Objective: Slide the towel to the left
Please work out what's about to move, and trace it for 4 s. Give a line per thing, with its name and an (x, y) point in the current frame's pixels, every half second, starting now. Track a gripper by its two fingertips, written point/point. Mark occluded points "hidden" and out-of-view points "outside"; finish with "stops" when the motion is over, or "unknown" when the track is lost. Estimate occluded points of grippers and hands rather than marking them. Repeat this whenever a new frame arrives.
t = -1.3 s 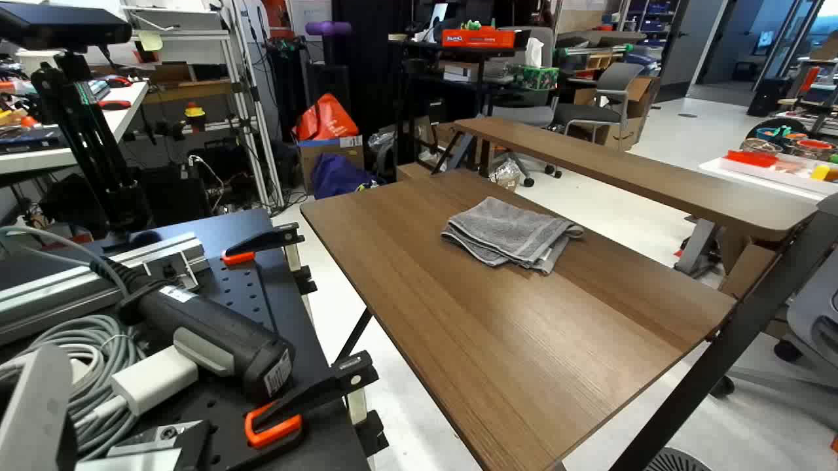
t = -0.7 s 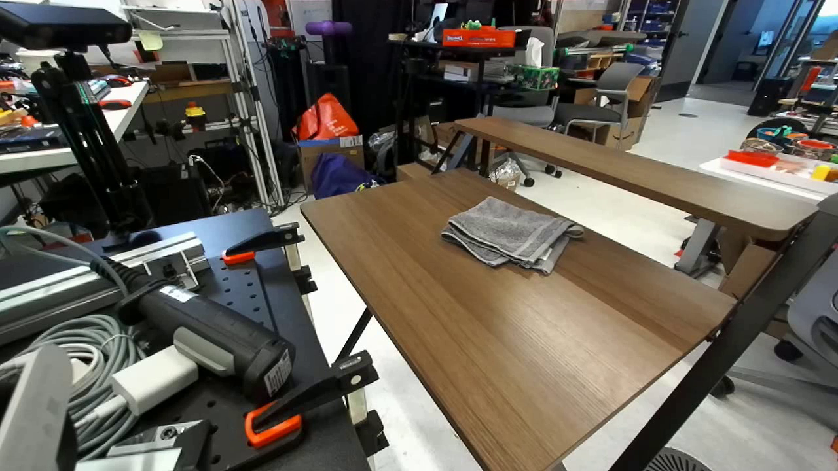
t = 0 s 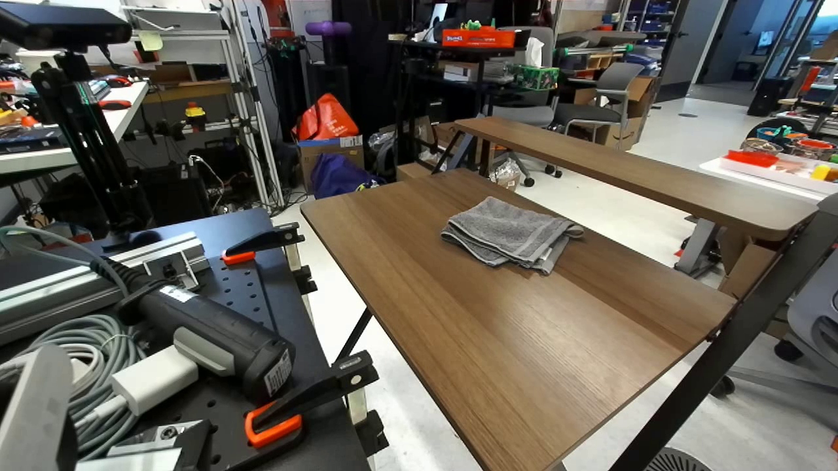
gray folded towel: (511, 234) (511, 234) (511, 234) (511, 234) (511, 234) (505, 233) (474, 226) (433, 219) (394, 213)
gripper: (395, 21)/(385, 21) (469, 117)/(458, 103) (511, 175)/(500, 155) (506, 210)/(500, 187) (507, 237)/(501, 212) (501, 253)/(495, 229) (470, 251)/(463, 229) (431, 248)/(421, 229) (397, 241)/(385, 225)

